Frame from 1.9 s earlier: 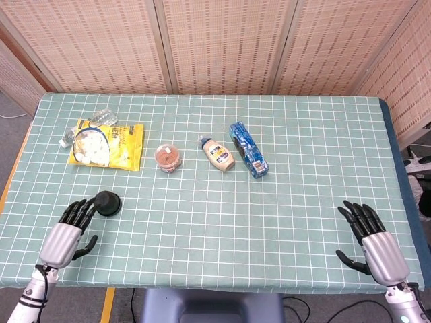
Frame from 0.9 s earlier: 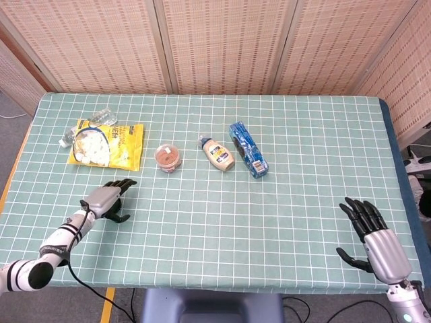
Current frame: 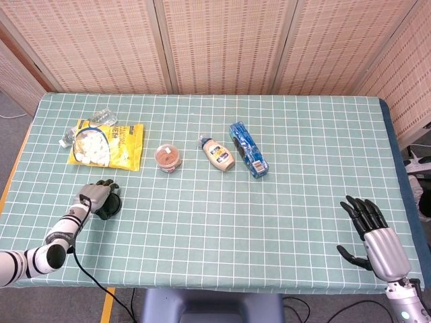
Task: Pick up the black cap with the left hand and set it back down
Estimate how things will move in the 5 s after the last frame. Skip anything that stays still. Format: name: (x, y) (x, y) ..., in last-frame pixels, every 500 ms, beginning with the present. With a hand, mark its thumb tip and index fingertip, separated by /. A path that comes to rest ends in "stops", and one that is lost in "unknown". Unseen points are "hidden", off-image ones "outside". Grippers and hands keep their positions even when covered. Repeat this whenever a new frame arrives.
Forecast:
black cap: (107, 203) (105, 203) (103, 203) (105, 201) (115, 188) (112, 172) (114, 194) (98, 201) (80, 199) (100, 196) (114, 201)
black round base with dice: (109, 205) (107, 205) (105, 205) (107, 202) (119, 188) (119, 172) (119, 196) (100, 203) (82, 201) (103, 198) (117, 202)
left robot hand: (108, 217)/(119, 187) (104, 219)/(114, 192) (103, 218)/(112, 191) (104, 215)/(114, 188) (115, 201)/(123, 174) (115, 182)/(118, 157) (117, 207)/(124, 182) (89, 212)/(102, 187) (84, 205)/(90, 184) (102, 210)/(110, 183) (114, 216)/(123, 187)

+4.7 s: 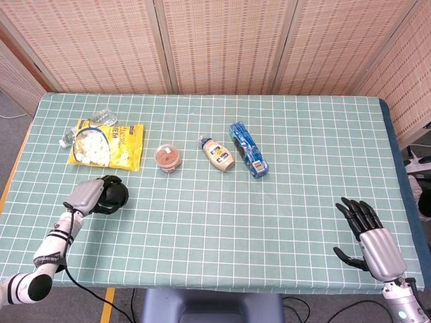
black cap: (113, 194) (114, 205) (112, 208) (112, 207) (112, 207) (112, 207) (112, 207) (112, 207) (112, 207) (112, 207) (112, 200)
black round base with dice: (116, 195) (118, 206) stops
left robot hand: (112, 211)/(121, 181) (115, 219)/(125, 192) (110, 224)/(122, 197) (110, 224)/(121, 197) (108, 225)/(122, 188) (108, 226)/(123, 190) (109, 224)/(123, 186) (108, 222)/(121, 186) (107, 220)/(117, 188) (106, 218)/(114, 193) (105, 213)/(113, 186)

